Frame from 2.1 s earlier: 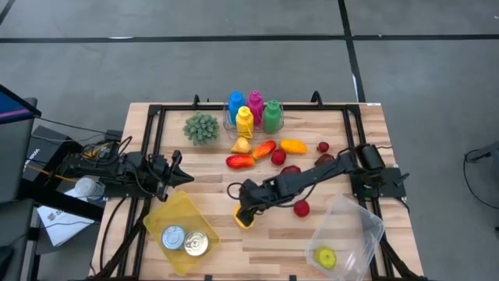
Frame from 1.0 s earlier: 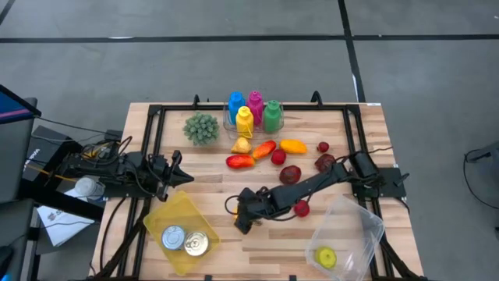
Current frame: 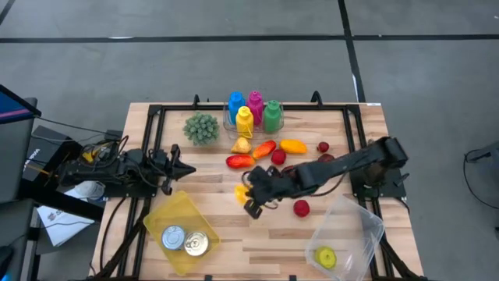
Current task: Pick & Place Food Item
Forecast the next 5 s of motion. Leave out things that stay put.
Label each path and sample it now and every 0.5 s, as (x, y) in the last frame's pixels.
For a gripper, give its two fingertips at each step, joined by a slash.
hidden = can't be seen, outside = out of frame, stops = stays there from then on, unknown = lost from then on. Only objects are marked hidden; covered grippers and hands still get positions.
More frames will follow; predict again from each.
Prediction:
yellow starfruit: (247, 196) (246, 187) (254, 211) (300, 231) (350, 234) (341, 234) (334, 235) stops
robot's right gripper: (247, 194)/(247, 194) (248, 182)/(248, 182) (247, 200)/(247, 200) (284, 231)/(284, 230) (353, 230)/(353, 230) (341, 232)/(341, 231) (334, 233)/(335, 232) (331, 237)/(335, 232) (330, 237)/(338, 223) (308, 185)/(317, 172) (291, 182)/(297, 167)

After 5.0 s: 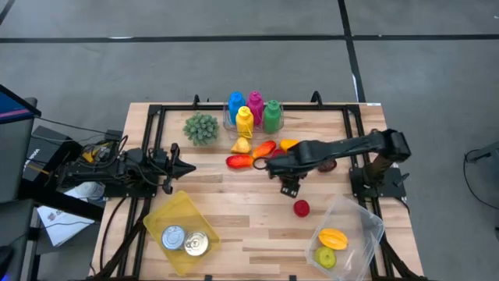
dark red wax apple: (290, 175) (290, 175) (291, 175) (287, 176) (274, 193) (283, 226) (306, 254) hidden hidden (338, 222) (337, 221)
robot's right gripper: (291, 182)/(297, 167) (287, 185)/(294, 166) (287, 183)/(294, 168) (287, 187)/(291, 176) (267, 199)/(271, 188) (271, 224)/(272, 216) (315, 260)/(320, 251) (345, 227)/(358, 222) (342, 226)/(356, 224) (337, 223)/(352, 223) (333, 224)/(354, 223)

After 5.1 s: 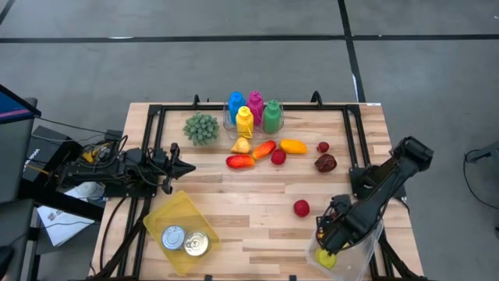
round red fruit: (301, 208) (301, 208) (301, 208) (302, 209) (302, 210) (302, 212) (295, 216) (285, 230) (316, 235) (347, 233) hidden
robot's right gripper: (332, 224)/(354, 223) (319, 221)/(339, 213) (299, 205)/(314, 191) (298, 212)/(308, 198) (295, 214)/(305, 201) (297, 217)/(307, 205) (292, 218)/(300, 208) (272, 234)/(275, 223) (307, 250)/(310, 239) (349, 235)/(359, 224) (351, 237)/(361, 226)

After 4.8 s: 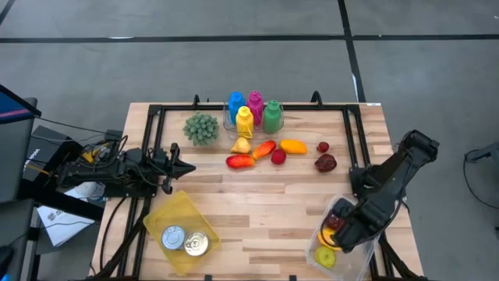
round red fruit: (278, 157) (278, 157) (278, 157) (278, 157) (278, 157) (278, 157) (278, 157) (278, 157) (278, 157) (278, 163) (277, 172)
robot's right gripper: (352, 235)/(363, 224) (351, 239)/(360, 228) (352, 240)/(361, 228) (351, 244)/(363, 227) (322, 241)/(333, 224) (295, 171)/(312, 163) (274, 156)/(291, 149) (269, 153)/(285, 149) (271, 152)/(288, 148) (272, 160)/(286, 157) (277, 169)/(287, 165)

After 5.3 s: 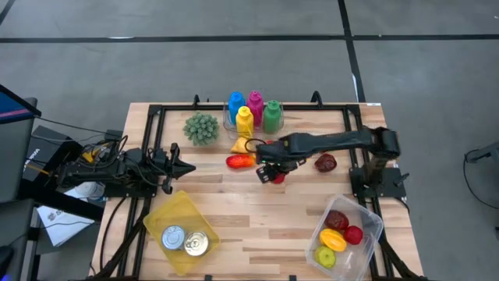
round red fruit: (277, 176) (315, 212) (341, 234) (349, 247) (348, 252) (348, 253) (347, 253) (346, 256) hidden hidden hidden
robot's right gripper: (272, 176)/(282, 171) (298, 217)/(304, 209) (338, 230)/(350, 224) (339, 247)/(352, 241) (342, 254)/(356, 249) (344, 257)/(359, 251) (343, 260)/(359, 252) (342, 251)/(354, 243) (354, 245)/(354, 245) (351, 254)/(351, 254) (344, 255)/(344, 255)

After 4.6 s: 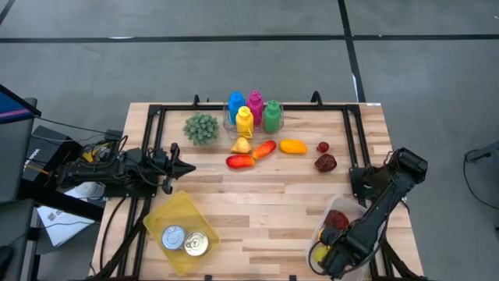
small dark red plum: (323, 147) (323, 147) (323, 147) (323, 147) (323, 147) (323, 147) hidden hidden hidden hidden (323, 200)
robot's right gripper: (349, 254)/(349, 254) (346, 254)/(346, 254) (312, 222)/(314, 219) (310, 170)/(328, 160) (310, 149)/(329, 145) (311, 139)/(330, 142) (313, 141)/(331, 146) (315, 144)/(327, 147) (316, 147)/(324, 148) (304, 148)/(311, 147) (321, 198)/(326, 196)

